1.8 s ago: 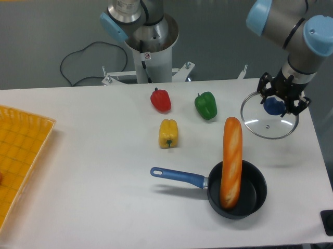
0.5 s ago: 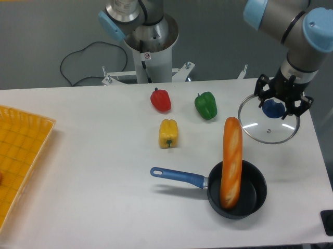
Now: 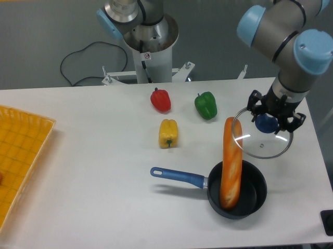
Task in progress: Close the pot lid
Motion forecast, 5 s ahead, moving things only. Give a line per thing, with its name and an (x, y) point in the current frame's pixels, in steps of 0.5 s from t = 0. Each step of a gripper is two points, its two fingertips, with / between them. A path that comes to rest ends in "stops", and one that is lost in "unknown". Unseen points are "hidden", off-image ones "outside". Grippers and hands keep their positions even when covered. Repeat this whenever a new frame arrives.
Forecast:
glass lid with blue knob: (262, 132) (252, 138) (242, 138) (238, 138) (236, 137) (236, 134) (238, 137) (237, 143) (234, 149) stops
gripper: (273, 131)/(256, 122) (263, 140)/(247, 131) (253, 137)/(237, 127) (248, 140)/(232, 130) (246, 140)/(231, 130) (246, 137)/(231, 127) (250, 136)/(233, 127) (250, 144)/(233, 135) (245, 152)/(228, 145) (245, 155)/(229, 147) (246, 156)/(229, 148)

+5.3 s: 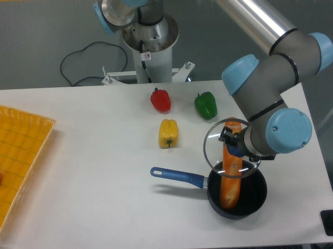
glass lid with blue knob: (233, 148) (234, 151) (233, 157) (233, 161) (233, 164) (231, 166) (231, 168) (232, 170) stops
gripper: (245, 151)/(228, 143) (246, 153)/(229, 145) (245, 159)/(227, 153) (246, 164)/(228, 157) (245, 167)/(228, 160) (243, 169)/(226, 163) (243, 170)/(226, 164) (244, 173)/(227, 167) (244, 173)/(227, 167) (246, 174)/(229, 168) (248, 175)/(226, 167)

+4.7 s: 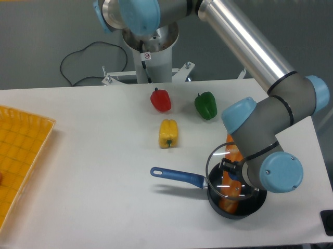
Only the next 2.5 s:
gripper: (246, 174)/(228, 168) (248, 175)/(225, 167) (249, 178)/(223, 168) (250, 174)/(221, 163) (245, 141)/(216, 125) (261, 109)/(231, 93)

